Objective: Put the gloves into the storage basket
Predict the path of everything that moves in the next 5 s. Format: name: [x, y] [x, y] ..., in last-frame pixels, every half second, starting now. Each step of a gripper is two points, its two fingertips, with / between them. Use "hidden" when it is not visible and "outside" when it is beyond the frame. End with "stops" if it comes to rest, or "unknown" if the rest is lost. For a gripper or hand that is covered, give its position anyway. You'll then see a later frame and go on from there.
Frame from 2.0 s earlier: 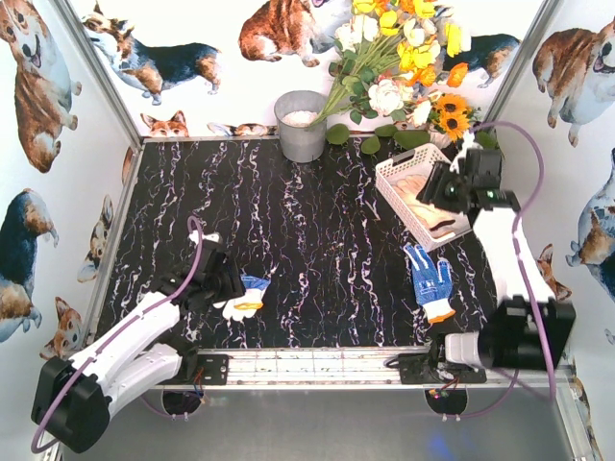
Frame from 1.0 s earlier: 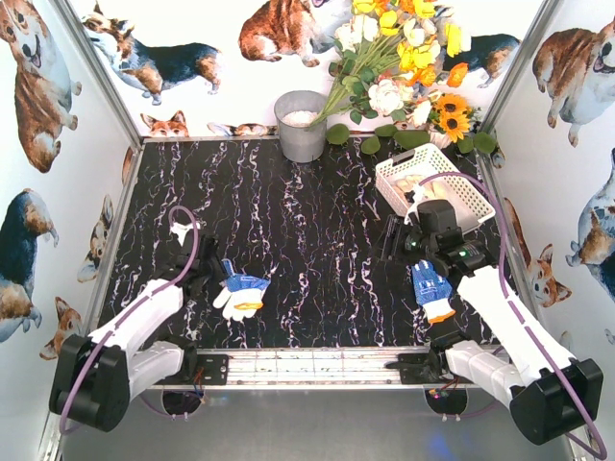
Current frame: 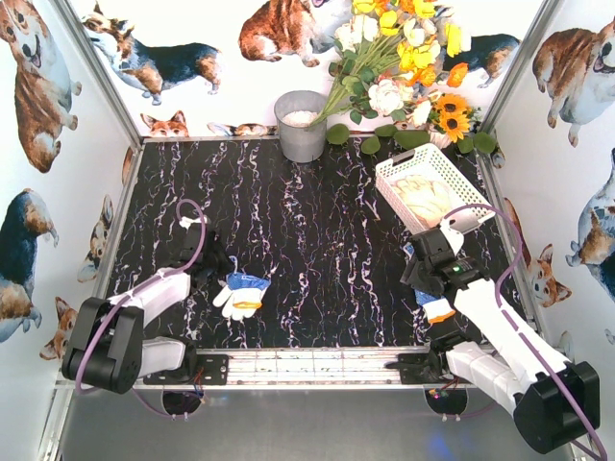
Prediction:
blue and white work glove: [242, 293] [243, 291] [244, 290] [245, 290] [251, 290] [257, 289] [272, 263] [278, 265] [281, 277] stops
blue and white work glove: [431, 283] [431, 283] [431, 283] [431, 283] [431, 283] [431, 283] [431, 283] [431, 283] [430, 283] [421, 281] [412, 279]
robot's left gripper: [233, 265]/[235, 264] [240, 257]/[240, 257] [237, 285]/[243, 282] [242, 293]/[244, 292] [250, 289]/[250, 289] [268, 270]/[268, 270] [274, 252]/[274, 252] [282, 222]/[282, 222] [256, 283]/[273, 276] [223, 240]/[253, 236] [212, 242]/[245, 240]
robot's right gripper: [408, 279]/[422, 285] [406, 277]/[420, 284] [400, 275]/[414, 281] [398, 276]/[411, 282] [390, 280]/[404, 286] [333, 278]/[346, 283] [309, 268]/[319, 277] [335, 251]/[348, 259] [365, 268]/[385, 275] [402, 275]/[421, 283] [414, 289]/[418, 290]

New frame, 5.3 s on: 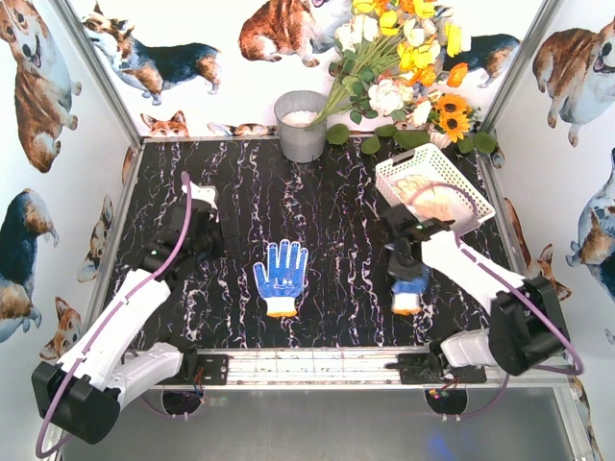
blue and white work glove: [407, 278] [357, 269] [337, 280] [335, 284] [338, 288] [342, 295] [342, 295] [342, 294] [341, 292] [336, 288] [330, 282]
robot's left gripper: [209, 243]/[242, 242] [244, 260]/[272, 260] [297, 284]/[321, 284] [304, 281]/[328, 279] [321, 265]/[346, 263] [335, 276]/[358, 275] [319, 286]/[341, 283] [302, 287]/[322, 294] [307, 285]/[326, 301] [322, 291]/[342, 316] [321, 296]/[340, 319]
robot's right gripper: [401, 280]/[402, 280] [347, 270]/[371, 275] [348, 287]/[364, 288] [344, 292]/[356, 293] [359, 307]/[360, 307] [361, 301]/[379, 306] [352, 308]/[366, 312] [358, 316]/[369, 320] [359, 322]/[364, 323] [348, 310]/[348, 310] [341, 295]/[341, 295]

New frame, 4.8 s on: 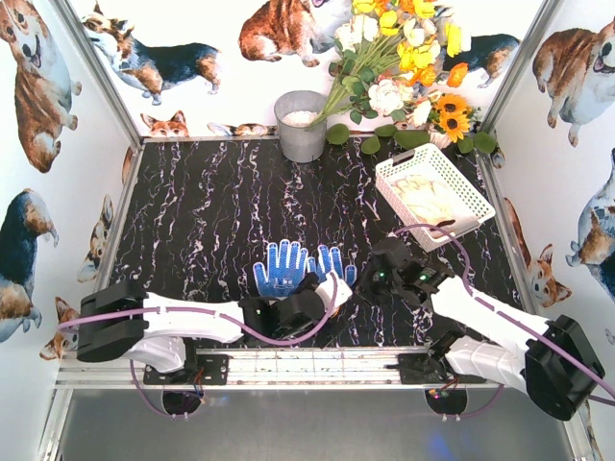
blue and white work glove: [331, 283] [330, 280] [331, 260] [331, 237] [331, 236] [332, 266] [331, 287] stops
robot's left gripper: [323, 298]/[342, 325] [328, 300]/[329, 301] [324, 267]/[324, 267] [320, 211]/[320, 211] [319, 247]/[319, 247] [325, 292]/[325, 292] [318, 307]/[334, 325] [306, 272]/[315, 274] [310, 260]/[320, 260] stops
robot's right gripper: [342, 298]/[342, 298] [340, 294]/[340, 294] [339, 275]/[354, 286] [347, 269]/[363, 282] [352, 275]/[367, 287] [354, 281]/[371, 292] [351, 288]/[368, 298] [337, 291]/[341, 293] [331, 290]/[334, 291] stops

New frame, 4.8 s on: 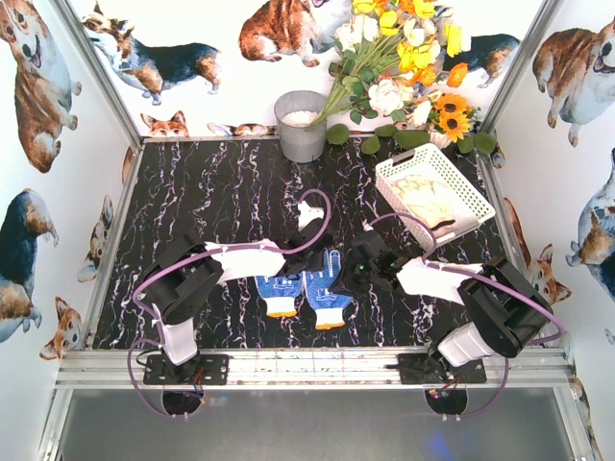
blue and white work glove: [282, 278] [282, 278] [282, 278] [282, 278] [282, 278] [282, 278] [282, 278] [282, 278] [282, 278] [280, 277] [249, 270]
robot's left gripper: [315, 259]/[320, 260] [314, 253]/[317, 253] [315, 255]/[315, 255] [304, 246]/[314, 247] [306, 251]/[320, 253] [323, 270]/[330, 271] [322, 263]/[329, 264] [295, 259]/[313, 259] [256, 273]/[266, 271] [259, 269]/[262, 268] [238, 251]/[238, 251]
robot's right gripper: [330, 289]/[333, 291] [335, 290]/[338, 291] [336, 290]/[339, 291] [337, 290]/[340, 292] [342, 292]/[347, 294] [351, 294]/[356, 297] [347, 296]/[352, 298] [350, 285]/[359, 289] stops

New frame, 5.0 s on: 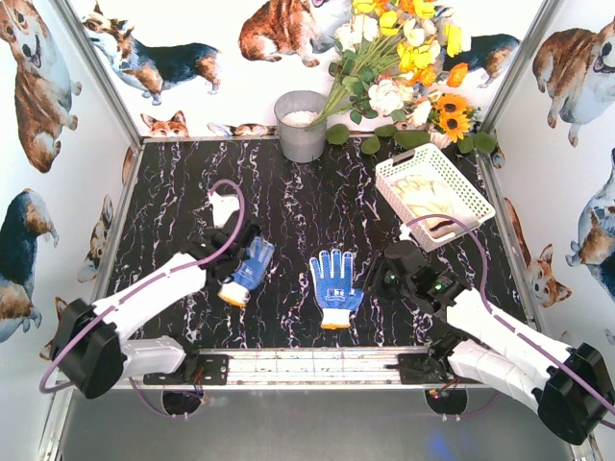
blue and white work glove: [247, 270] [236, 272] [263, 286] [264, 286] [264, 286] [263, 286] [262, 284] [264, 283] [269, 281] stops
robot's left gripper: [235, 248]/[235, 248] [245, 247]/[245, 247] [288, 265]/[294, 266] [252, 255]/[273, 252] [236, 276]/[252, 269] [249, 274]/[256, 271] [252, 276]/[252, 276] [258, 255]/[258, 255] [258, 247]/[269, 239] [246, 283]/[259, 277] [256, 303]/[261, 301]
robot's right gripper: [354, 285]/[363, 289] [337, 290]/[349, 295] [337, 289]/[351, 295] [324, 293]/[338, 294] [278, 302]/[289, 300] [266, 309]/[277, 310] [262, 307]/[267, 308] [268, 309]/[268, 309] [278, 317]/[278, 317] stops

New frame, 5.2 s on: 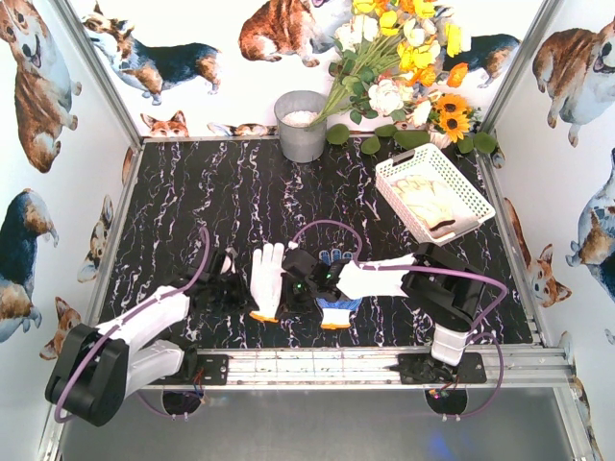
blue and white work glove: [272, 279] [285, 264] [302, 240] [321, 211] [354, 221] [350, 233] [347, 244] [341, 250] [336, 259] [333, 268] [332, 279]
robot's left gripper: [258, 308]/[260, 307] [277, 274]/[277, 274] [302, 234]/[302, 234] [320, 193]/[320, 193] [340, 208]/[340, 208] [333, 230]/[333, 230] [331, 252]/[331, 252] [324, 254]/[324, 254] [321, 281]/[321, 281] [319, 292]/[319, 292] [320, 302]/[320, 302]
robot's right gripper: [276, 317]/[276, 317] [293, 288]/[293, 288] [319, 245]/[319, 245] [337, 213]/[337, 213] [357, 226]/[357, 226] [360, 241]/[360, 241] [356, 261]/[356, 261] [354, 267]/[354, 267] [351, 286]/[351, 286] [348, 298]/[348, 298] [348, 303]/[348, 303]

